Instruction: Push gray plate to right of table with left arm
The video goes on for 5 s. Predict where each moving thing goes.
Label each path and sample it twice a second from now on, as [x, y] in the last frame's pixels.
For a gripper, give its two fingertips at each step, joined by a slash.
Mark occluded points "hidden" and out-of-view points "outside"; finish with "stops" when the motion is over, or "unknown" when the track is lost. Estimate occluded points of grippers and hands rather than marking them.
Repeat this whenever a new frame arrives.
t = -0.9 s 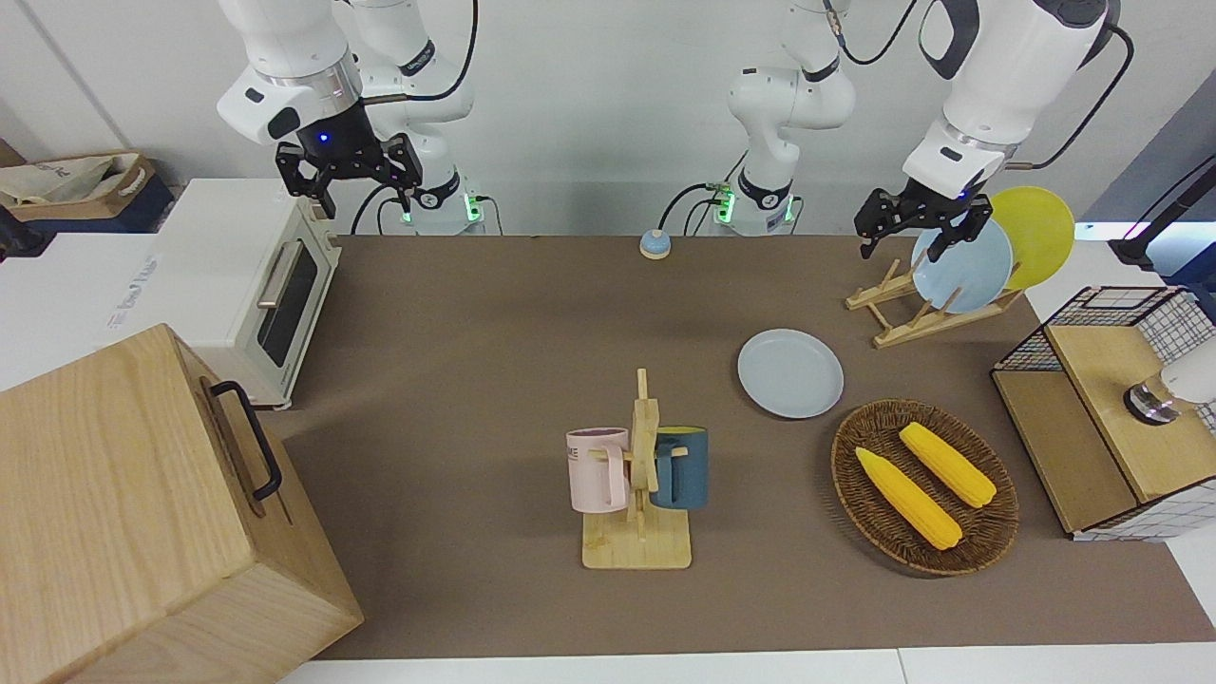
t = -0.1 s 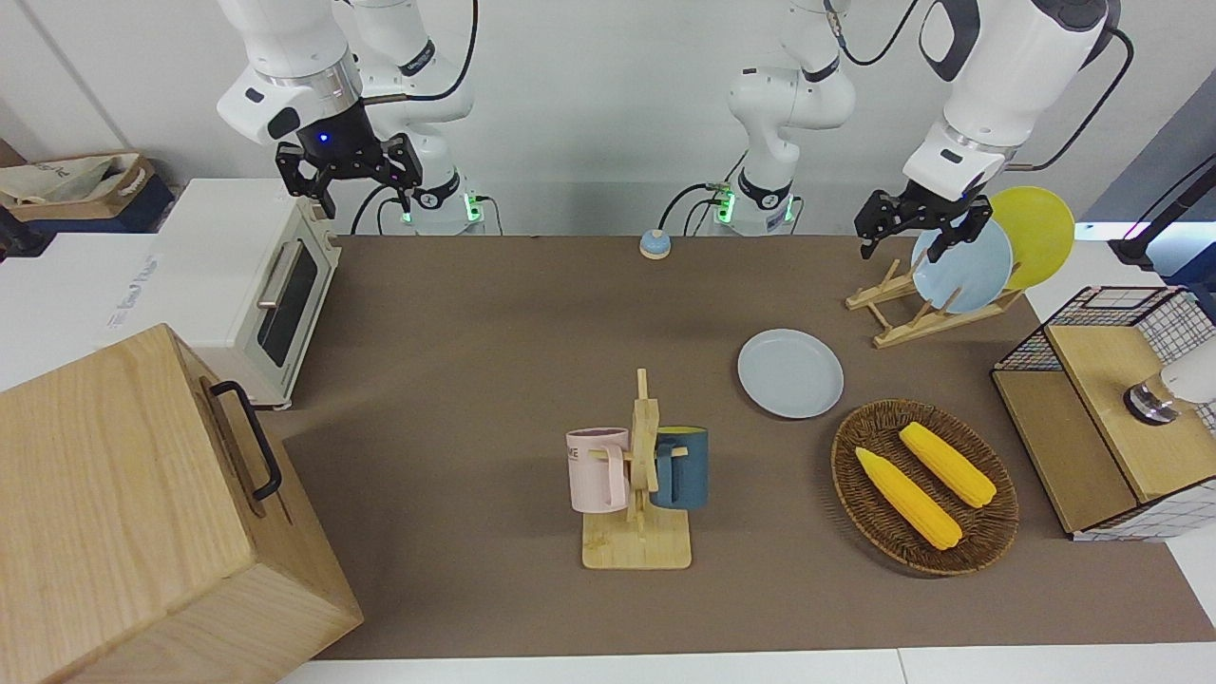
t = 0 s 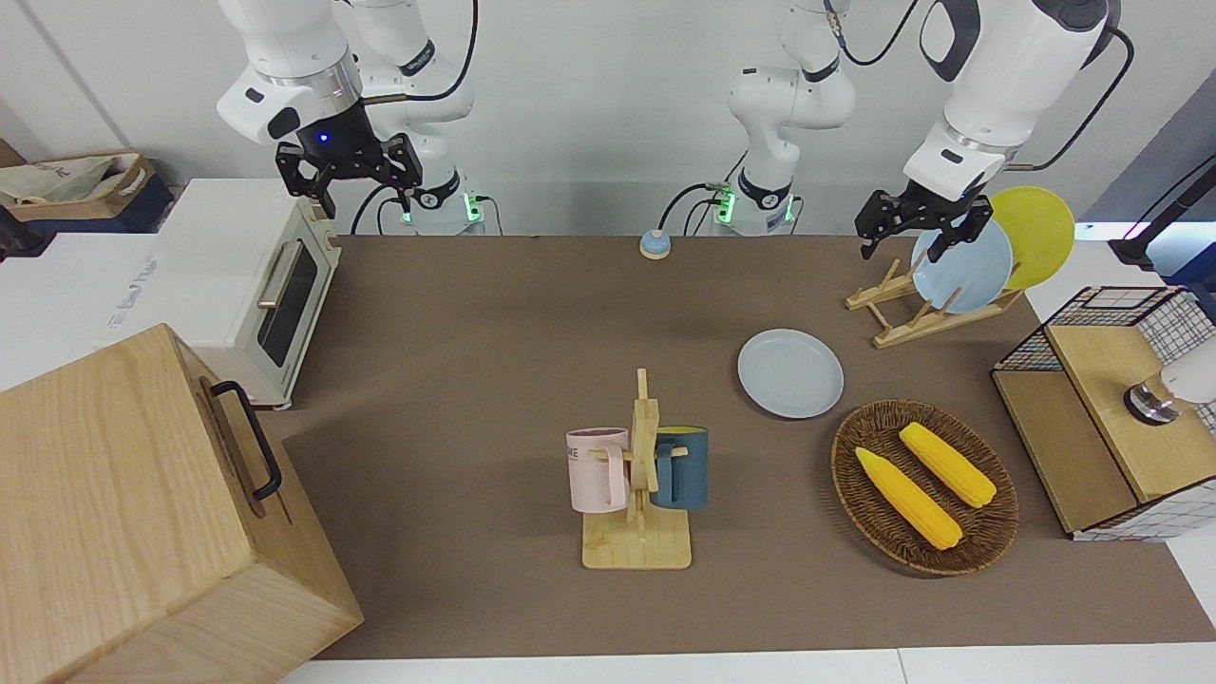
gray plate: [790, 372] [790, 372] [790, 372] [790, 372] [790, 372] [790, 372] [790, 372] [791, 372] [790, 371] [783, 367] [756, 365]
right gripper: [866, 256]/[931, 260] [865, 261]/[930, 264] [857, 277]/[921, 279] [845, 315]/[905, 317] [831, 339]/[887, 341] [818, 351]/[871, 353] [818, 359]/[865, 360] [825, 363]/[851, 363] [831, 365]/[838, 365] [827, 367]/[834, 367] [800, 365]/[806, 365]

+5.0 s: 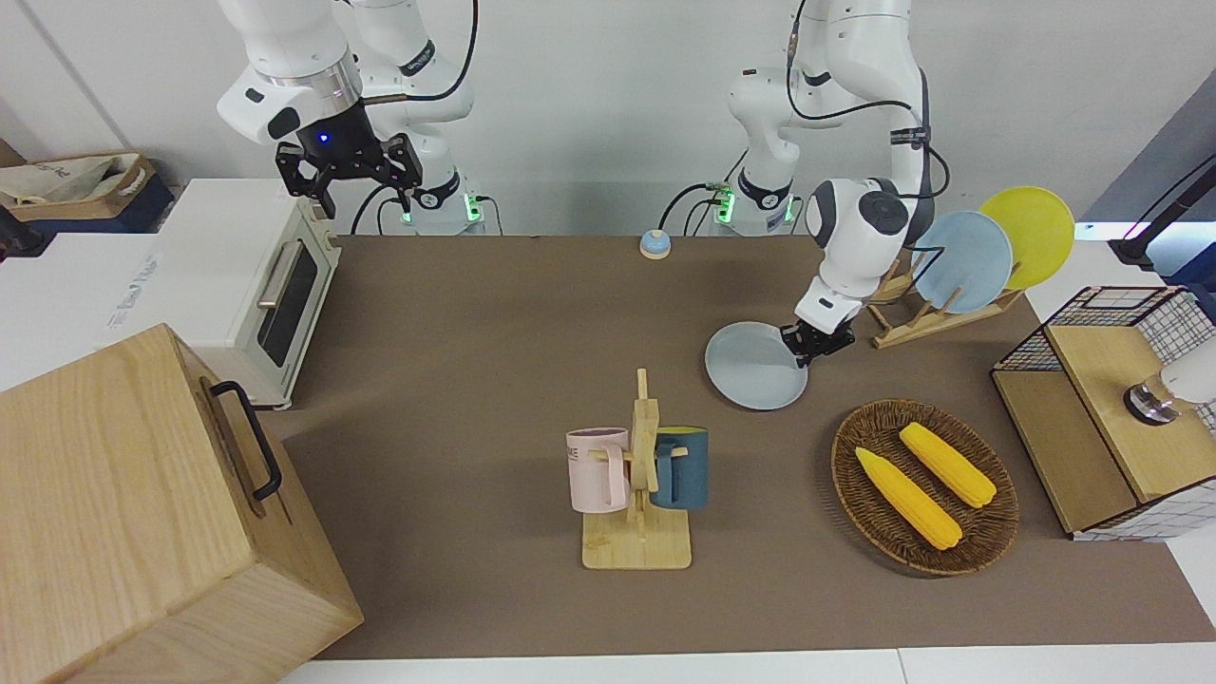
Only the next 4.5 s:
gray plate: [756, 365] [662, 359] [626, 356] [568, 346] [522, 338] [496, 333] [484, 331] stops
right gripper: [800, 365]/[806, 365] [706, 358]/[711, 358] [668, 354]/[675, 354] [610, 341]/[617, 341] [565, 331]/[571, 331] [535, 326]/[552, 325] [527, 320]/[573, 317] [584, 305]/[640, 301] [657, 282]/[716, 279] [712, 264]/[775, 262]

